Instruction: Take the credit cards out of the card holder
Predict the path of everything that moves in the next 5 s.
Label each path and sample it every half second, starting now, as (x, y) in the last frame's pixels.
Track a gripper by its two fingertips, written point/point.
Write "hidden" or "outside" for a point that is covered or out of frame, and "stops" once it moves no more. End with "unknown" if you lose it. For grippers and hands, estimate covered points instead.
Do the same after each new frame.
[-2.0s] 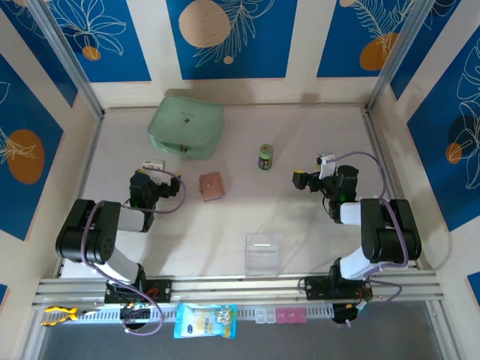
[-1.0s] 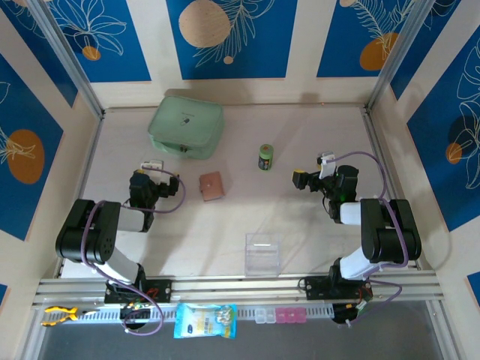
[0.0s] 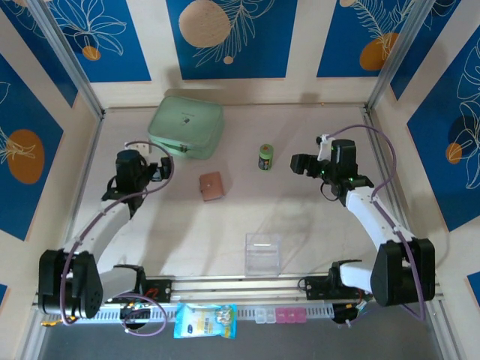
clear plastic tray: (263, 255) (263, 255) (263, 255) (263, 254) (263, 254) (264, 242) (261, 204) (264, 185) (262, 178) stops
robot's left gripper: (136, 157)/(163, 155) (142, 166)/(169, 165) (142, 172)/(169, 171) (142, 172)/(169, 171) (143, 172)/(170, 171) (143, 172)/(170, 171) (144, 173)/(170, 172) (145, 174)/(171, 173) stops
robot's right gripper: (302, 155)/(323, 158) (289, 202)/(302, 204) (284, 234)/(293, 235) (279, 233)/(286, 234) (281, 233)/(283, 234) (284, 222)/(284, 222) (283, 179)/(283, 179) (284, 169)/(284, 169) (282, 164)/(283, 164) stops

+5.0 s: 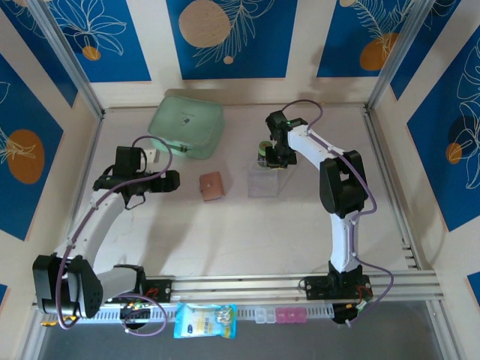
brown leather card holder: (211, 186) (211, 186) (211, 186) (211, 186) (211, 186) (211, 186) (211, 187) (225, 222) (235, 238) (231, 234) (229, 231)
robot's left gripper: (147, 177)/(172, 176) (154, 181)/(178, 179) (173, 176)/(196, 176) (192, 176)/(216, 175) (197, 185)/(220, 182) (201, 186)/(222, 183) (202, 187)/(221, 184) (214, 217)/(234, 219) (219, 233)/(244, 241) (194, 239)/(219, 247) (190, 219)/(215, 221)
robot's right gripper: (282, 164)/(284, 164) (283, 164)/(285, 164) (283, 166)/(286, 166) (282, 155)/(293, 156) (285, 161)/(300, 163) (285, 162)/(301, 164) (285, 163)/(301, 165) (284, 176)/(300, 178) stops

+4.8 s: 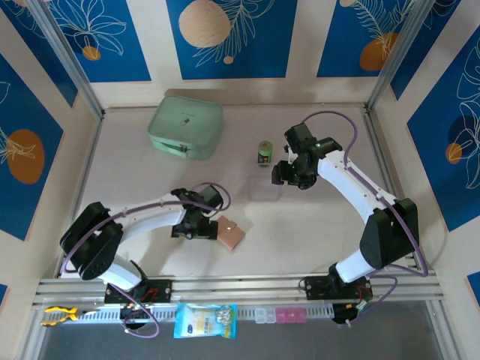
brown leather card holder: (228, 232) (231, 229) (232, 230) (233, 230) (236, 233) (239, 236) stops
robot's left gripper: (184, 228)/(209, 231) (202, 205)/(227, 205) (215, 217)/(241, 219) (220, 225)/(244, 226) (224, 227)/(246, 231) (230, 224)/(255, 228) (218, 221)/(235, 219) (225, 226)/(235, 225) (233, 234)/(241, 232) (230, 227)/(232, 226) (226, 228)/(226, 228)
robot's right gripper: (285, 177)/(301, 178) (287, 177)/(303, 179) (291, 175)/(307, 177) (292, 176)/(308, 178) (294, 179)/(310, 181) (294, 192)/(310, 194) (273, 214)/(286, 216) (251, 223)/(262, 225) (253, 224)/(261, 225) (249, 226)/(256, 226) (242, 226)/(250, 226)

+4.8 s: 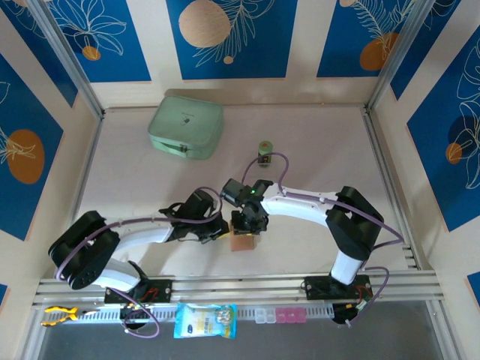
robot's left gripper: (228, 226)/(229, 226) (226, 228)/(226, 228) (228, 227)/(228, 227) (232, 228)/(232, 228) (234, 228)/(234, 228) (231, 228)/(232, 227) (231, 229)/(232, 228) (230, 228)/(232, 227) (225, 220)/(228, 218) (216, 215)/(220, 213) (214, 215)/(218, 213)
robot's right gripper: (243, 225)/(251, 225) (242, 226)/(250, 225) (244, 228)/(251, 227) (248, 227)/(250, 227) (252, 225)/(257, 225) (262, 227)/(267, 227) (260, 228)/(265, 228) (261, 228)/(263, 228) (269, 221)/(270, 221) (260, 211)/(261, 211) (246, 211)/(247, 211)

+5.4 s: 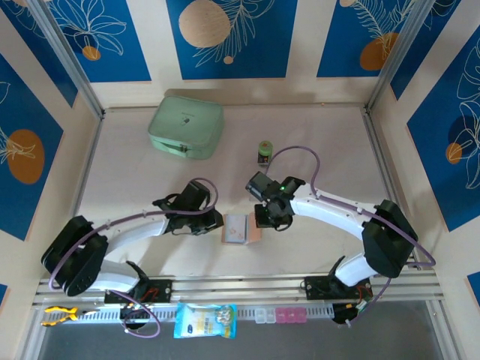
robot's left gripper: (218, 220)/(221, 219) (222, 222)/(223, 221) (219, 227)/(219, 227) (218, 228)/(218, 228) (217, 229)/(217, 229) (217, 229)/(217, 229) (217, 229)/(217, 229) (217, 229)/(217, 229) (217, 229)/(217, 229) (215, 226)/(215, 226) (227, 222)/(227, 222)
robot's right gripper: (270, 216)/(271, 216) (277, 221)/(278, 221) (272, 225)/(273, 225) (271, 225)/(275, 224) (270, 220)/(276, 220) (257, 210)/(263, 209) (243, 223)/(252, 222) (253, 223)/(264, 223) (255, 225)/(266, 224) (253, 225)/(265, 223) (255, 222)/(268, 220)

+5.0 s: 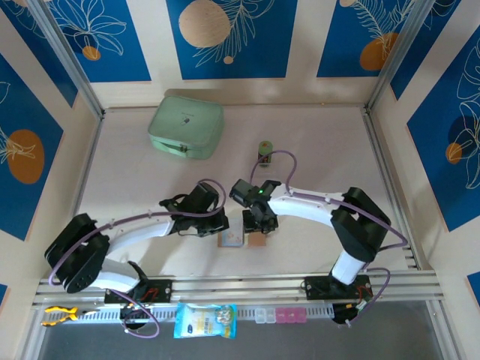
white patterned credit card: (233, 232) (233, 232) (233, 232) (233, 232) (235, 231) (238, 231) (239, 231) (239, 231) (239, 231) (240, 231) (245, 231)
robot's right gripper: (255, 221)/(268, 220) (247, 220)/(254, 220) (242, 223)/(247, 223) (242, 223)/(246, 224) (242, 225)/(247, 225) (246, 224)/(251, 225) (250, 223)/(256, 224) (251, 225)/(256, 226) (248, 226)/(252, 227) (248, 226)/(250, 227) (256, 224)/(256, 225)

